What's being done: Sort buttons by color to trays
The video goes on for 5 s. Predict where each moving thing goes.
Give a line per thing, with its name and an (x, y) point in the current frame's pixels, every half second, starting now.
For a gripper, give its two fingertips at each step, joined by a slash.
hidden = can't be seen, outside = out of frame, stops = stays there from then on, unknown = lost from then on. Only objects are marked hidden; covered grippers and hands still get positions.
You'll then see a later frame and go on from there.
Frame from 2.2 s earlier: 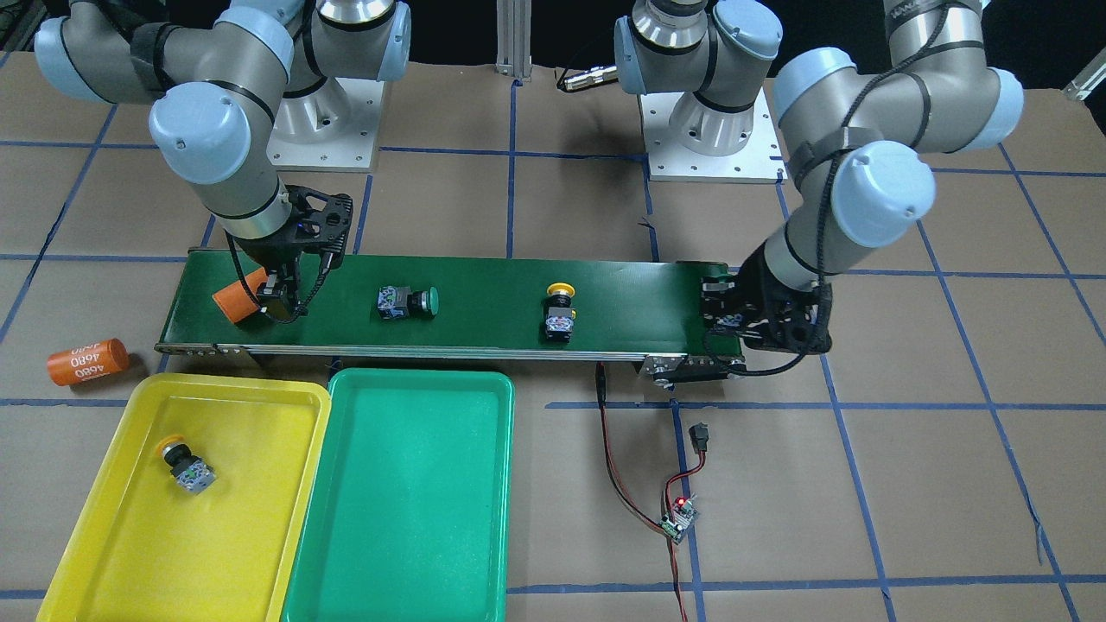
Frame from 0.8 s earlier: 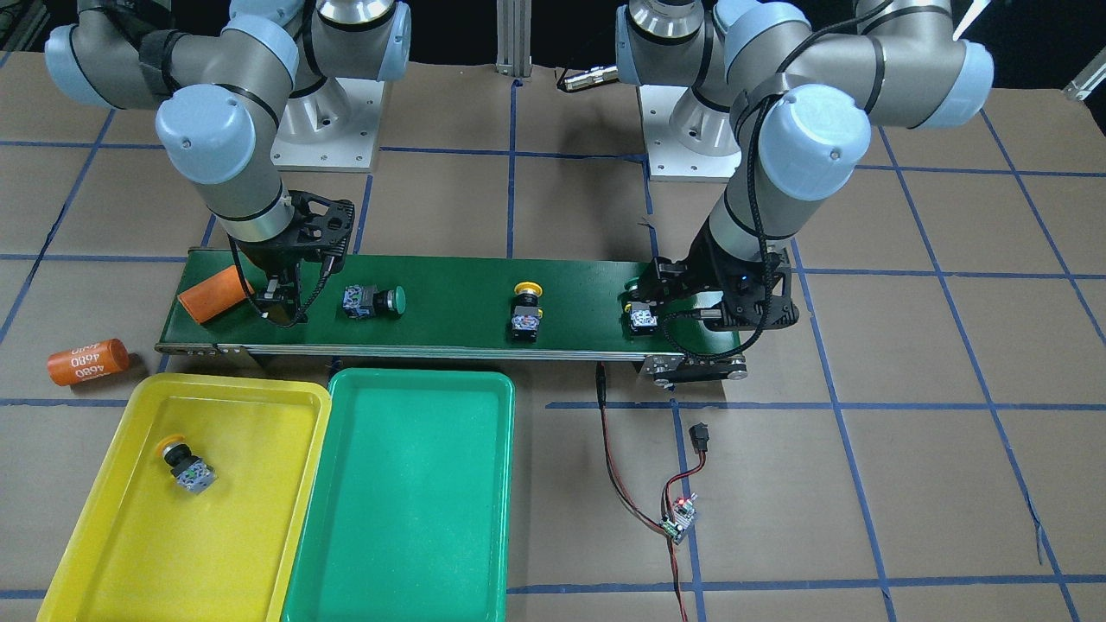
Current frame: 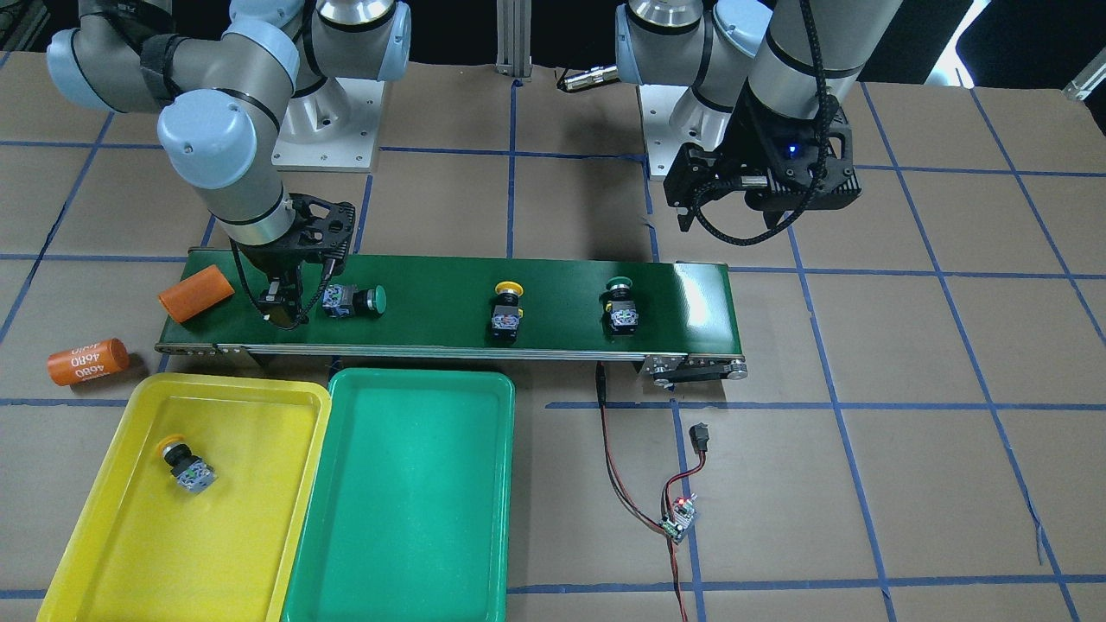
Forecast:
orange cylinder: (195, 294) (177, 295) (141, 299) (106, 304) (62, 323) (16, 349) (4, 356) stops
green push button: (354, 301) (342, 301) (334, 303) (326, 305) (335, 351) (351, 414) (358, 431) (362, 435) stops
yellow push button: (506, 311) (494, 311) (481, 310) (469, 309) (457, 309) (445, 309) (434, 309) (422, 308) (411, 308) (399, 308) (387, 308)
green push button: (620, 306) (608, 306) (595, 306) (583, 306) (571, 305) (559, 304) (548, 304) (537, 304) (526, 304) (515, 304) (504, 304)
robot's left gripper: (764, 222)/(686, 224) (777, 214)/(699, 219) (776, 214)/(698, 219) (776, 213)/(699, 218) (776, 213)/(698, 217) (779, 211)/(701, 216) (788, 208)/(707, 213) (778, 201)/(698, 203) (812, 224)/(728, 220) (834, 249)/(749, 247) (823, 249)/(736, 245)
robot's right gripper: (317, 264)/(303, 319) (318, 264)/(305, 318) (319, 271)/(308, 318) (316, 288)/(310, 312) (309, 326)/(301, 350) (333, 406)/(325, 434) (361, 406)/(351, 453) (346, 359)/(330, 424) (313, 302)/(294, 366) (300, 265)/(280, 324) (301, 266)/(259, 319)

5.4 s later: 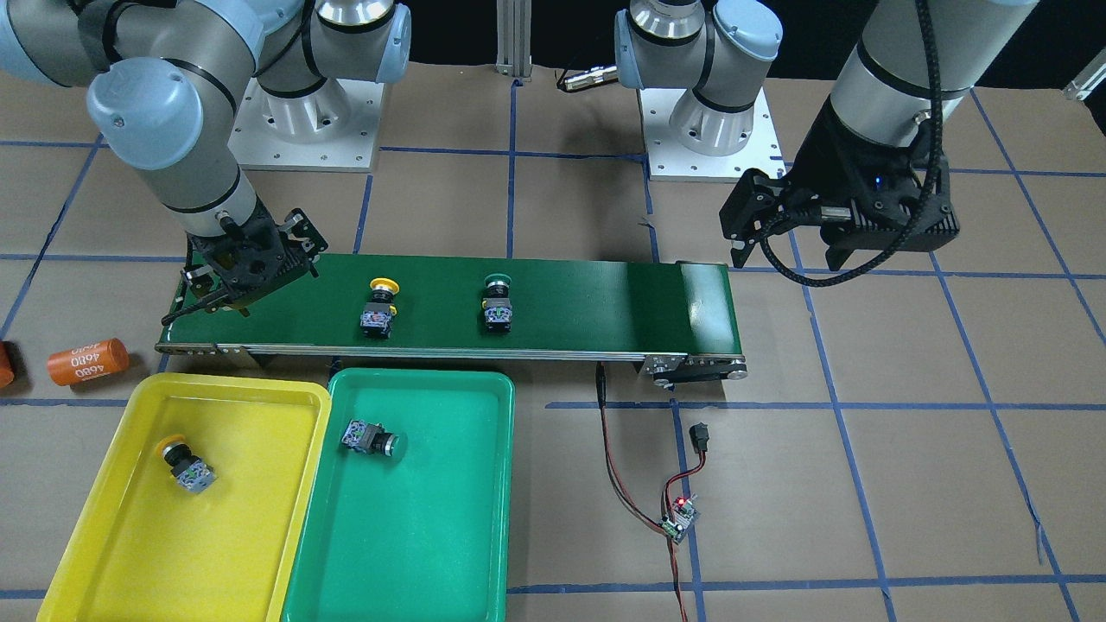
yellow push button: (378, 308) (367, 308) (355, 308) (342, 308) (328, 308) (317, 306) (301, 335) (281, 393) (259, 459) (247, 494) (247, 494)
green push button: (496, 304) (485, 303) (473, 302) (460, 302) (447, 302) (435, 302) (422, 302) (410, 302) (397, 301) (384, 301) (371, 301)
robot's left gripper: (824, 266)/(738, 263) (823, 298)/(739, 296) (820, 282)/(737, 280) (824, 273)/(739, 271) (820, 269)/(735, 264) (814, 274)/(730, 262) (816, 276)/(732, 267) stops
robot's right gripper: (311, 274)/(250, 310) (320, 290)/(251, 298) (325, 298)/(258, 294) (339, 310)/(274, 305) (348, 316)/(283, 312) (338, 324)/(301, 321) (325, 339)/(296, 337) (272, 450)/(240, 448) (264, 457)/(193, 455) (304, 359)/(233, 358) (373, 316)/(306, 316)

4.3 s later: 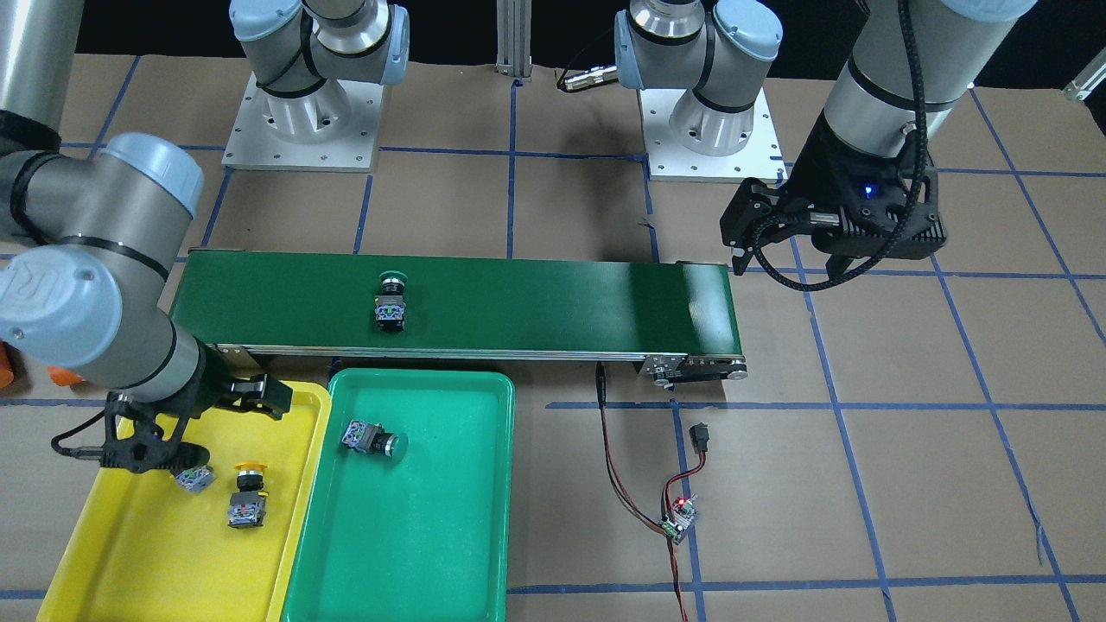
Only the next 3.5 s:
green push button: (391, 301) (376, 301) (367, 301) hidden hidden hidden hidden (394, 496)
robot's right gripper: (278, 411)/(205, 409) (346, 328)/(278, 327) (384, 311)/(318, 312) (381, 309)/(328, 312) (365, 312)/(336, 314) (351, 399)/(318, 401) (335, 455)/(274, 458) (320, 393)/(232, 397)

